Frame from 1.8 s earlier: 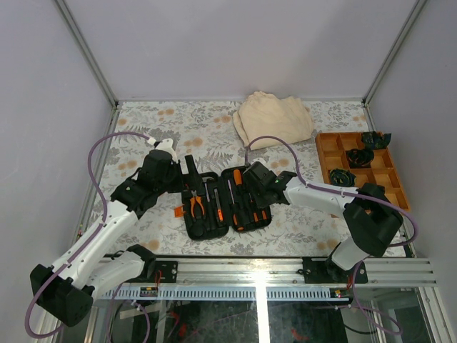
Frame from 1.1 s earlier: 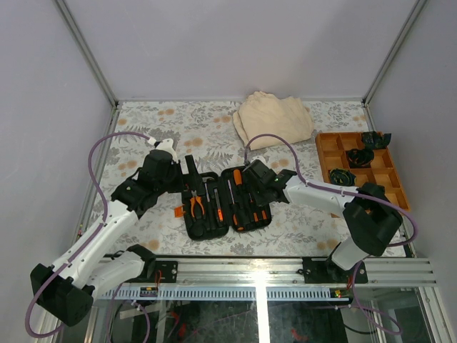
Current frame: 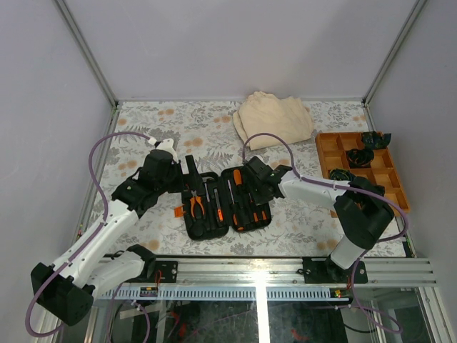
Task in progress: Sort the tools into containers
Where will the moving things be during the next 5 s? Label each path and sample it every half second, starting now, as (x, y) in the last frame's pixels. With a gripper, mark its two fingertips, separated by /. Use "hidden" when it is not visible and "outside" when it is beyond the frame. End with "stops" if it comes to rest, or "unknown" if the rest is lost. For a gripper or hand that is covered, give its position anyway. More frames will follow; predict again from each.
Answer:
black plastic tool case: (226, 203) (226, 203) (226, 203) (226, 203) (225, 202) (220, 201) (218, 201) (218, 201) (218, 200) (215, 199) (210, 198)
robot's right gripper: (260, 203)/(260, 203) (258, 201)/(260, 200) (264, 190)/(271, 189) (270, 208)/(277, 207) (267, 210)/(271, 210) (261, 208)/(261, 208) (262, 189)/(265, 189) (254, 198)/(257, 198) (252, 198)/(254, 198) (251, 197)/(251, 197) (243, 192)/(243, 192)

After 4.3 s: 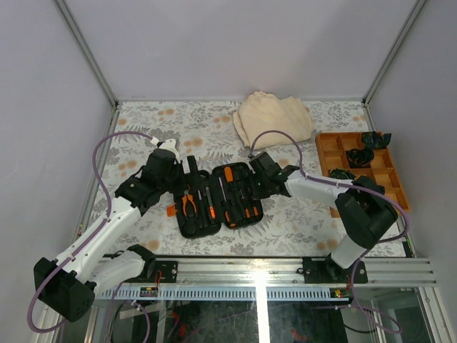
black plastic tool case: (218, 200) (212, 199) (209, 198) (209, 198) (209, 198) (209, 197) (215, 197) (225, 197) (231, 197) (236, 197) (239, 196)
robot's left gripper: (178, 182)/(202, 179) (178, 182)/(202, 179) (178, 182)/(202, 179) (174, 185)/(197, 179) (167, 209)/(188, 197) (167, 213)/(185, 203) (171, 214)/(188, 205) (183, 205)/(194, 199) (177, 205)/(185, 200) (179, 206)/(186, 202) (188, 203)/(191, 201)
robot's right gripper: (252, 197)/(252, 197) (246, 195)/(246, 195) (242, 186)/(246, 185) (259, 176)/(268, 173) (249, 196)/(258, 194) (249, 200)/(254, 199) (252, 194)/(252, 194) (272, 199)/(272, 199) (276, 201)/(276, 201) (277, 201)/(277, 201) (281, 202)/(281, 202)

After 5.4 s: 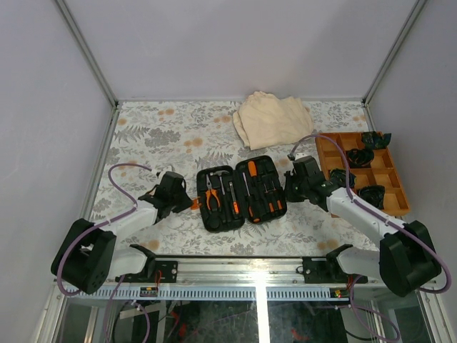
robot's right gripper: (283, 196)/(283, 196) (284, 191)/(284, 191) (281, 191)/(281, 191) (268, 182)/(268, 182) (255, 187)/(256, 187) (275, 180)/(282, 181) (277, 176)/(285, 179) (277, 180)/(285, 182) (277, 180)/(281, 182) (279, 178)/(283, 178) (268, 175)/(272, 174)

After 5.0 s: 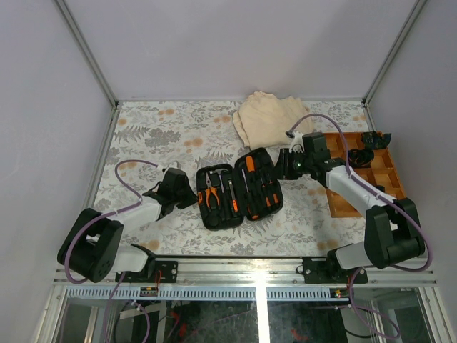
black plastic tool case: (239, 190) (234, 189) (229, 189) (226, 190) (224, 192) (221, 193) (218, 195) (215, 198) (217, 197) (225, 195) (238, 194)
robot's left gripper: (198, 199)/(199, 199) (198, 199)/(199, 199) (198, 199)/(199, 199) (194, 201)/(194, 201) (186, 205)/(187, 205) (184, 206)/(184, 206) (184, 206)/(184, 206) (183, 206)/(184, 206) (184, 206)/(185, 206) (200, 202)/(201, 202) (207, 200)/(208, 200)
robot's right gripper: (269, 176)/(273, 175) (257, 170)/(261, 169) (243, 172)/(247, 171) (235, 174)/(239, 173) (233, 174)/(237, 173) (224, 179)/(227, 176) (210, 185)/(214, 183) (212, 201)/(216, 199) (213, 200)/(218, 197) (227, 196)/(233, 194) (239, 201)/(246, 199)

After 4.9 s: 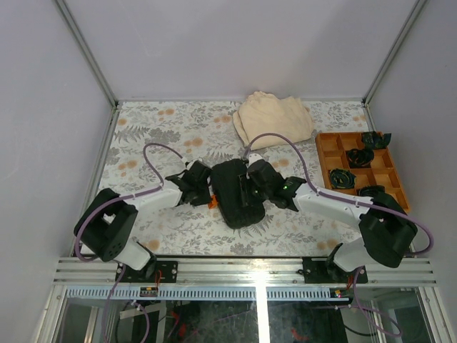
robot's left gripper: (207, 200)/(208, 200) (205, 198)/(206, 198) (197, 194)/(199, 194) (193, 198)/(196, 197) (190, 205)/(196, 202) (190, 202)/(202, 196) (193, 201)/(203, 196) (201, 200)/(207, 197) (203, 200)/(206, 198) stops
robot's right gripper: (238, 200)/(245, 197) (250, 195)/(264, 189) (242, 188)/(259, 183) (235, 189)/(251, 187) stops

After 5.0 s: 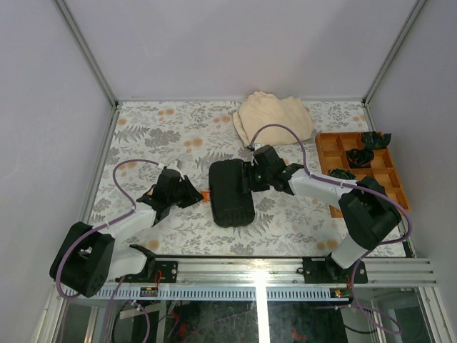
robot's left gripper: (202, 196)/(204, 196) (205, 193)/(206, 192) (207, 192)/(208, 191) (207, 191)/(208, 190) (203, 196)/(206, 195) (201, 196)/(203, 195) (199, 194)/(202, 192) (205, 191)/(209, 189) (193, 193)/(198, 190) (193, 200)/(199, 197) (198, 197)/(201, 195)

